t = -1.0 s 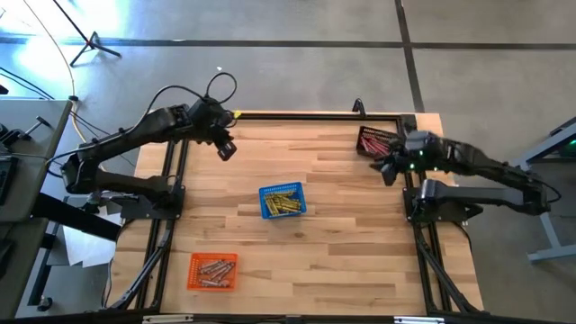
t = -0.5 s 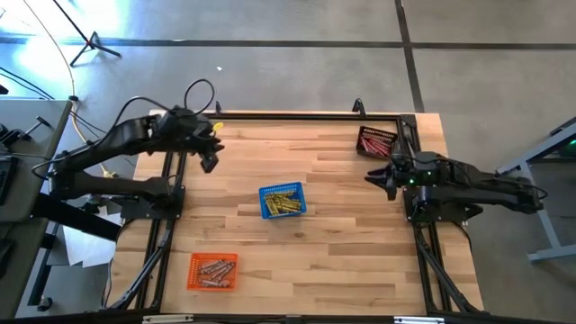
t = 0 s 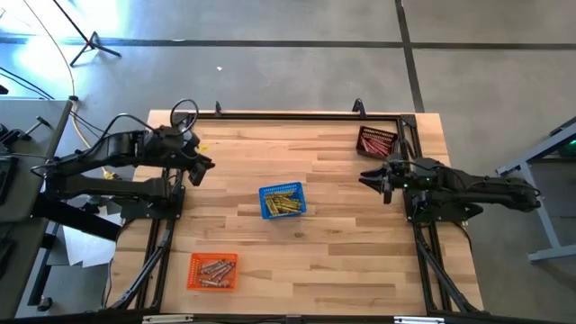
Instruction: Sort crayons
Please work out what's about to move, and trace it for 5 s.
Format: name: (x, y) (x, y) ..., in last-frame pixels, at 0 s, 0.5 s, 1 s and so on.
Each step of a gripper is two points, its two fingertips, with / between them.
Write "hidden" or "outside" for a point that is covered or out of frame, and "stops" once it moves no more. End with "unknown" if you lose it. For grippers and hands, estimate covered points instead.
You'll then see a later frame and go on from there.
robot's left gripper: (212, 160)/(214, 164) (210, 176)/(213, 179) (208, 180)/(211, 184) (208, 178)/(210, 182) (208, 173)/(210, 177) (208, 172)/(210, 177) (227, 185)/(228, 190) (234, 188)/(234, 192) (227, 191)/(226, 194) stops
robot's right gripper: (360, 179)/(361, 174) (355, 184)/(355, 179) (356, 176)/(357, 172) (356, 174)/(357, 169) (363, 170)/(363, 166) stops

